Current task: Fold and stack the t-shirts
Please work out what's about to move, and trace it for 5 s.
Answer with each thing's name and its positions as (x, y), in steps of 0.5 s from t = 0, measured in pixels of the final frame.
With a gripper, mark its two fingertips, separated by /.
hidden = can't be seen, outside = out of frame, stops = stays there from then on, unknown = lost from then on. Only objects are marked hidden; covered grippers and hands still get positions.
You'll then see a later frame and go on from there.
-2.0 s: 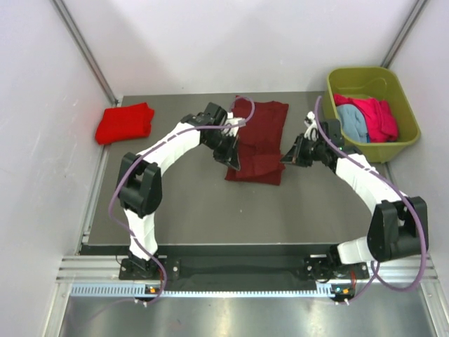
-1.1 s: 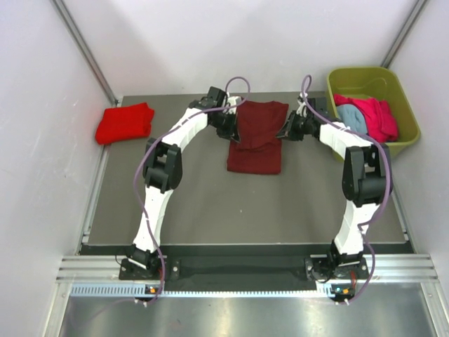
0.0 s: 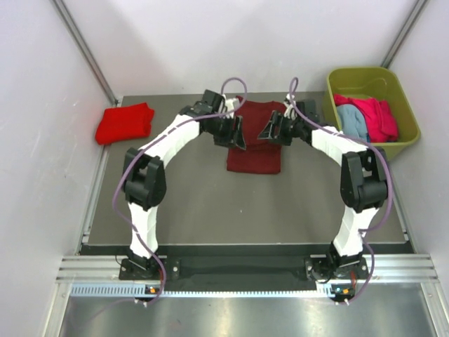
robot's left gripper: (234, 147)/(245, 148) (239, 165)/(251, 163) (240, 167)/(251, 166) (241, 168)/(252, 167) (217, 155)/(232, 153) (222, 165)/(237, 162) (228, 169)/(237, 165) (228, 170)/(237, 166) (230, 171)/(238, 167) (232, 171)/(235, 170) (235, 173)/(235, 173)
robot's right gripper: (259, 138)/(269, 141) (248, 150)/(258, 154) (244, 135)/(254, 139) (255, 122)/(266, 125) (276, 159)/(285, 167) (275, 162)/(284, 170) (271, 161)/(278, 168) (273, 164)/(282, 171) (273, 167)/(281, 174) (273, 170)/(273, 170) (276, 168)/(277, 168)

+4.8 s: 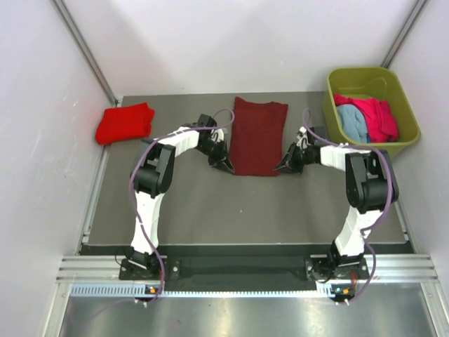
dark red t-shirt: (257, 138) (259, 148) (260, 154) (256, 149) (255, 147) (253, 144) stops
robot's left gripper: (234, 172)/(234, 172) (239, 166)/(239, 166) (240, 167)/(240, 167) (239, 140)/(239, 140) (236, 139)/(236, 139) (224, 135)/(233, 133) (223, 127)/(235, 125) (216, 140)/(229, 136) (223, 148)/(234, 142) (235, 147)/(242, 141) (241, 146)/(242, 145)
robot's right gripper: (275, 170)/(275, 170) (281, 172)/(281, 172) (286, 169)/(286, 169) (279, 132)/(279, 132) (272, 126)/(272, 126) (264, 120)/(270, 124) (268, 113)/(274, 119) (263, 129)/(269, 135) (262, 132)/(268, 138) stops

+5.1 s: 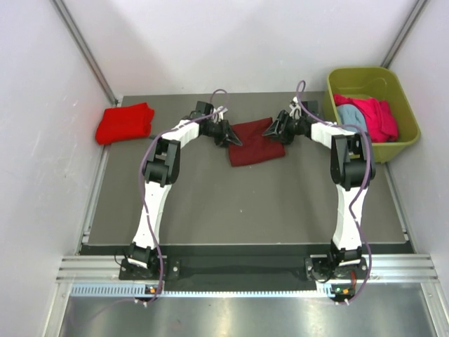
dark red t-shirt: (255, 143) (217, 135) (174, 128) (150, 120) (137, 114) (134, 116) (130, 115) (127, 115) (121, 118) stops
robot's left gripper: (241, 146)/(242, 145) (209, 135)/(210, 135) (165, 126)/(167, 125) (145, 116)/(147, 116) (130, 109)/(132, 109) (121, 110)/(123, 110) (113, 107)/(115, 108) (110, 111)/(112, 111) (100, 116)/(110, 118) (123, 98)/(139, 101) (133, 115)/(151, 114)
robot's right gripper: (264, 135)/(271, 140) (284, 124)/(291, 129) (283, 130)/(291, 136) (283, 133)/(291, 138) (284, 133)/(291, 139) (284, 135)/(291, 140) (284, 135)/(292, 141) (284, 135)/(292, 141) (284, 136)/(292, 142) (280, 139)/(288, 143) (280, 138)/(288, 143)

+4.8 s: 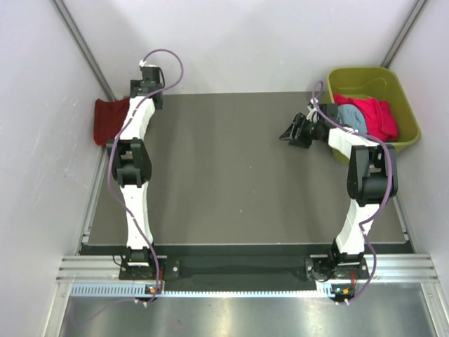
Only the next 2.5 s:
robot's left gripper: (134, 106)/(151, 107) (136, 118)/(152, 117) (143, 124)/(148, 124) (143, 133)/(143, 133) (137, 132)/(149, 134) (171, 104)/(194, 105)
robot's right gripper: (280, 139)/(288, 143) (279, 137)/(287, 142) (278, 138)/(286, 143) (278, 138)/(286, 143) (277, 137)/(286, 143) (292, 119)/(313, 124)

